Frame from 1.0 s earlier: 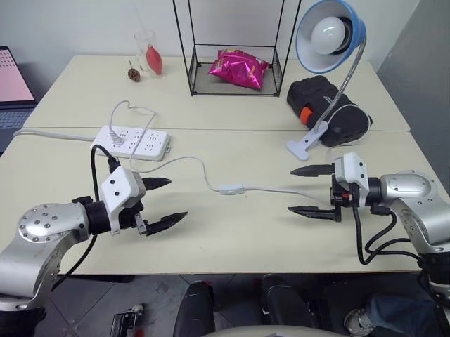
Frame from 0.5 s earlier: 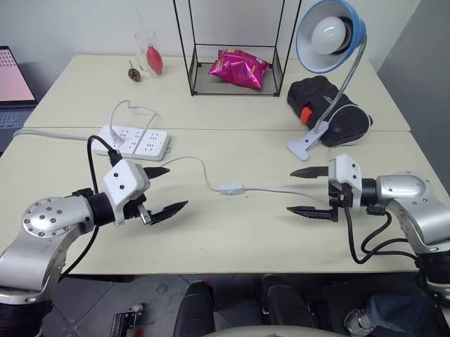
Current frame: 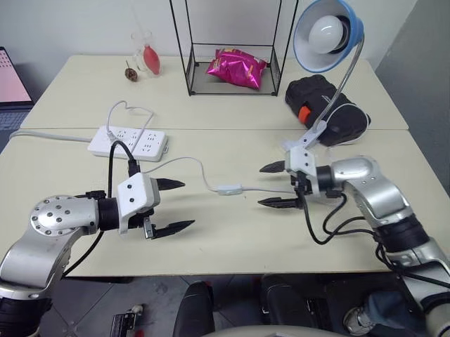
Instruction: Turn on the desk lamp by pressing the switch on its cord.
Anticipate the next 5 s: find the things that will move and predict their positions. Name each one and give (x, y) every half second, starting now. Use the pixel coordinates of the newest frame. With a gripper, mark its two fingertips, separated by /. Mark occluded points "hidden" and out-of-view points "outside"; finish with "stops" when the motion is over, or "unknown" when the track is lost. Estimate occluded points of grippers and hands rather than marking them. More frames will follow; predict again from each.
white inline cord switch: (231, 190) (231, 189) (231, 188) (230, 187) (229, 189) (226, 190) (225, 190) (229, 191) (229, 192) (223, 194) (226, 182)
left gripper: (186, 185)/(195, 220) (187, 187)/(196, 223) (186, 189)/(196, 224) (186, 185)/(197, 219) (195, 179)/(206, 213) (213, 175)/(224, 208) (220, 177)/(227, 199) (227, 185)/(229, 197) (227, 187)/(229, 197) (219, 176)/(225, 207) (196, 184)/(204, 218)
right gripper: (259, 171)/(257, 201) (245, 173)/(244, 195) (238, 179)/(237, 191) (235, 182)/(235, 190) (234, 184)/(235, 192) (232, 185)/(232, 193) (231, 186)/(231, 194) (235, 185)/(236, 194) (235, 186)/(236, 195) (229, 187)/(230, 197) (231, 177)/(231, 185)

